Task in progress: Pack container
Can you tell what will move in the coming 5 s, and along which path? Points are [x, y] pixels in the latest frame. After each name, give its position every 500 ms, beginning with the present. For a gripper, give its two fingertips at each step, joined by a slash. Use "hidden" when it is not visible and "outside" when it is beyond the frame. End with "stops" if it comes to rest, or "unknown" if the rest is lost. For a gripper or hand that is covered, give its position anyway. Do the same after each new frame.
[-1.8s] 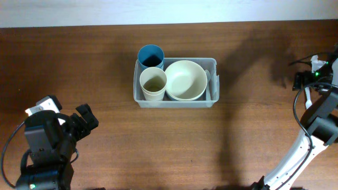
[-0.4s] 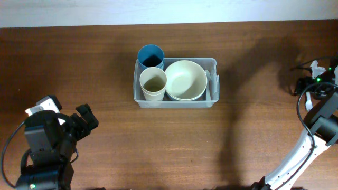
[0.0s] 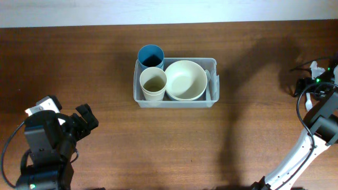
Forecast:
white plastic fork: [308, 95] [308, 95] [307, 94] [306, 84] [265, 57] [236, 47] [222, 62] [210, 77] [208, 81] [205, 85] [204, 87]
robot's right gripper: [296, 96]/[316, 99] [296, 96]/[310, 97] [304, 96]/[304, 96] [304, 84]/[305, 84] [269, 43]/[269, 43] [220, 51]/[221, 51] [210, 69]/[210, 69] [207, 78]/[207, 78] [208, 77]/[213, 77] [211, 70]/[235, 72] [250, 69]/[283, 72]

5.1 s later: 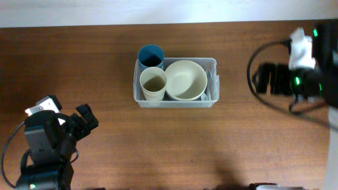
robot's right gripper: [253, 82]/[287, 85] [261, 117]/[297, 120] [264, 128]/[300, 130] [261, 134]/[296, 134] [244, 115]/[273, 113] [240, 117]/[268, 115] [234, 118]/[261, 116] stops

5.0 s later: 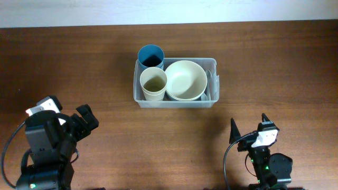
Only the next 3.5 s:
robot's left gripper: [60, 124]/[87, 107] [71, 109]/[101, 105] [96, 107]/[125, 114] [84, 116]/[113, 115] [84, 122]/[112, 119] stops

